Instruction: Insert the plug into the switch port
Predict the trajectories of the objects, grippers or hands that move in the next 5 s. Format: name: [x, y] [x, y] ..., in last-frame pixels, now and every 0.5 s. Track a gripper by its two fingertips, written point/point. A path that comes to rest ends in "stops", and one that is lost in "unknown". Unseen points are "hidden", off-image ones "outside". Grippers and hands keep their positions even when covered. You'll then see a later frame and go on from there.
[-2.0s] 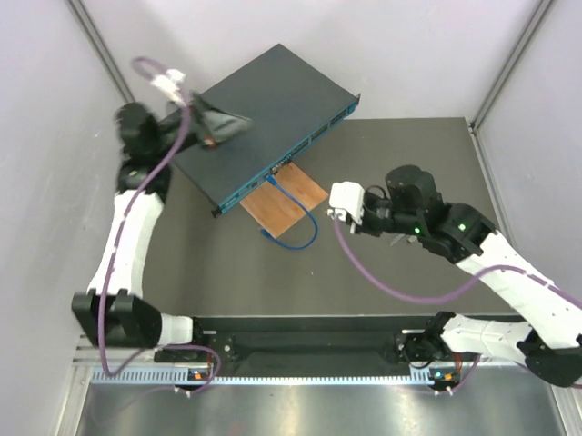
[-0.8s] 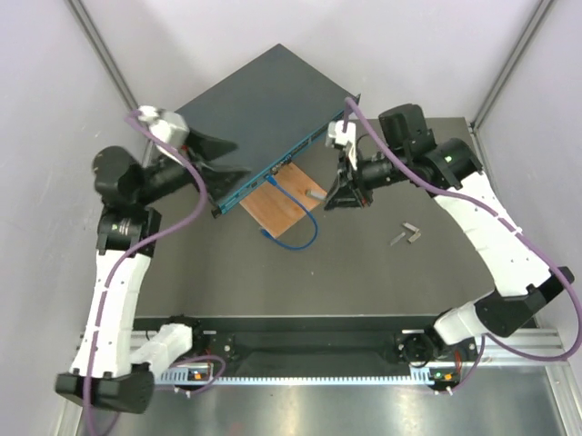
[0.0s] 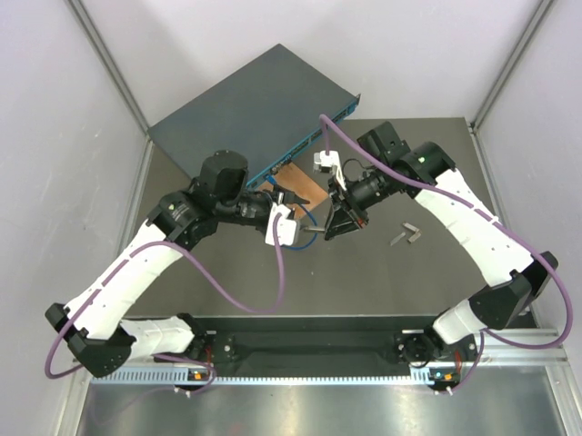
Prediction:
small silver transceiver plug: [315, 229] [313, 228] [310, 227] [315, 226] [326, 214] hidden hidden [324, 203] [321, 184] [320, 167] [317, 170]
robot's left gripper: [308, 204]/[303, 225] [302, 212]/[297, 235] [311, 223]/[310, 231] [312, 229]/[312, 232] [325, 219]/[326, 220] [326, 218]/[327, 218] [328, 222]/[328, 221] [322, 215]/[326, 213] [203, 130]/[214, 123] [162, 178]/[167, 154] [181, 188]/[180, 165]
robot's right gripper: [324, 236]/[324, 234] [322, 236]/[322, 234] [317, 236]/[317, 235] [327, 236]/[331, 209] [352, 220]/[358, 183] [334, 225]/[334, 200] [330, 220]/[329, 209] [331, 215]/[331, 211] [335, 187]/[337, 183] [327, 178]/[329, 176] [324, 180]/[327, 178]

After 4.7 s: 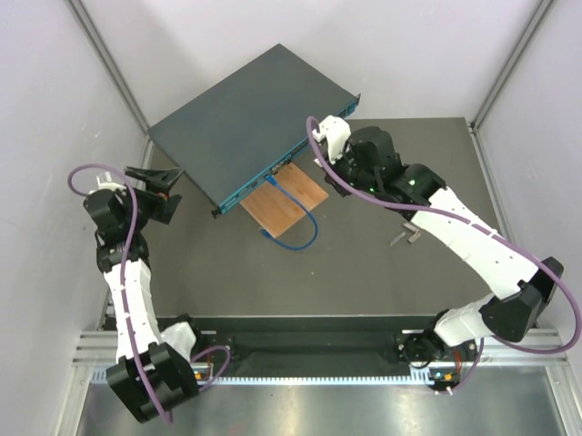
small silver transceiver plug: [321, 166] [313, 173] [301, 163] [301, 163] [298, 160] hidden hidden hidden hidden hidden hidden
robot's left gripper: [178, 195]/[180, 170] [184, 181]/[181, 161] [189, 172]/[187, 162] stops
robot's right gripper: [328, 176]/[331, 174] [320, 183]/[322, 181] [307, 173]/[310, 171] [307, 175]/[310, 173] [306, 170]/[309, 168] [306, 169]/[309, 166] [306, 170]/[309, 167] [306, 166]/[309, 164] [305, 167]/[308, 164] [303, 169]/[306, 166] [303, 163]/[306, 161]

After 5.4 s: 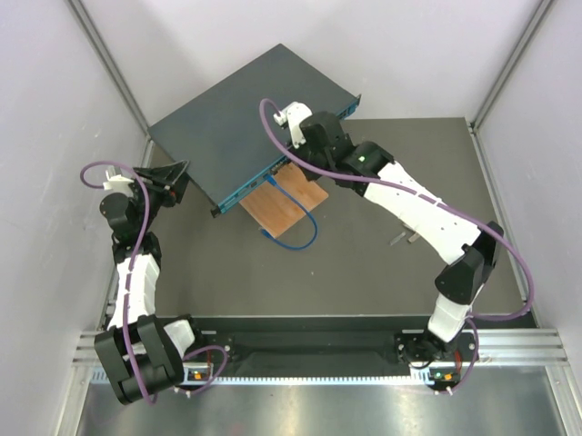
robot's right gripper: [302, 164]/[305, 162] [301, 163]/[304, 161] [299, 161]/[302, 159] [298, 161]/[301, 158] [291, 158]/[299, 151] [295, 167]/[312, 151] [310, 166]/[317, 159] [303, 157]/[308, 152] [299, 155]/[304, 151] [297, 156]/[300, 154] [295, 157]/[297, 156]

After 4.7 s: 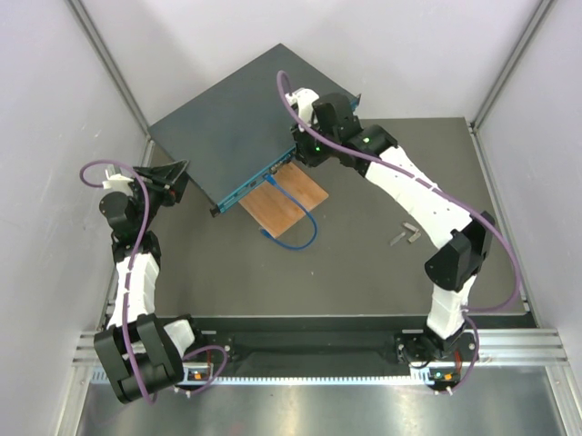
small silver transceiver plug: [397, 239] [397, 239] [397, 239] [397, 239] [397, 239] [395, 239] [390, 239] [358, 195] [335, 207] [329, 211] [326, 201]
robot's left gripper: [189, 171]/[187, 161] [189, 171]/[188, 161] [189, 174]/[188, 160] [158, 190]/[157, 168] [142, 163]/[159, 152] [168, 153]/[186, 150] [190, 140]/[208, 141] [276, 144]/[289, 166] [325, 199]/[328, 216] [327, 206]/[328, 214] [328, 211]/[328, 212]
robot's right gripper: [296, 156]/[298, 155] [295, 158]/[298, 157] [330, 150]/[346, 138] [391, 195]/[413, 183] [402, 233]/[414, 214] [401, 248]/[402, 231] [396, 240]/[396, 239] [364, 197]/[364, 196] [338, 214]/[338, 213] [334, 215]/[334, 214] [334, 219]/[335, 204]

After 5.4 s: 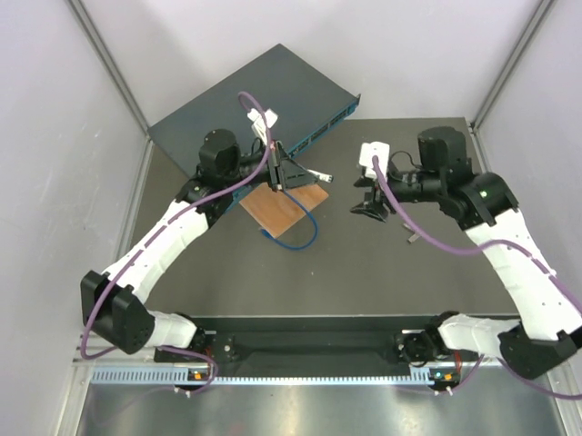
small silver transceiver plug: [321, 175] [323, 171] [323, 173] [324, 175] hidden [323, 169] [321, 163] [316, 165] [310, 158] [306, 158] hidden
robot's left gripper: [317, 178]/[317, 178] [321, 174]/[321, 174] [324, 176]/[324, 176] [326, 179]/[326, 178] [327, 180]/[327, 179] [256, 122]/[263, 116] [145, 153]/[146, 134] [164, 177]/[158, 157] [183, 168]/[180, 152] [190, 164]/[187, 154] [190, 164]/[188, 154]
robot's right gripper: [351, 208]/[355, 185] [341, 191]/[347, 169] [335, 184]/[340, 168] [334, 183]/[337, 170] [334, 180]/[335, 175] [333, 179]/[335, 176] [329, 176]/[331, 173] [323, 178]/[326, 176] [317, 169]/[319, 166] [314, 170]/[316, 168] [316, 163]/[319, 161]

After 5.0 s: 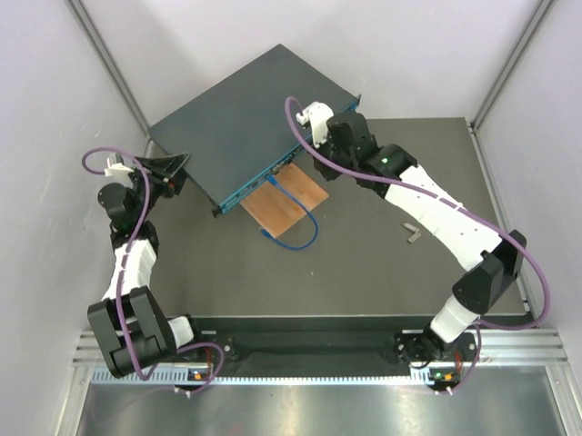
robot's right gripper: [317, 164]/[320, 162] [313, 166]/[316, 163] [312, 168]/[315, 165] [310, 166]/[313, 163] [309, 168]/[312, 165] [309, 167]/[312, 165] [309, 169]/[312, 166] [309, 165]/[311, 163] [308, 164]/[310, 161] [304, 161]/[307, 158] [298, 168]/[309, 157]

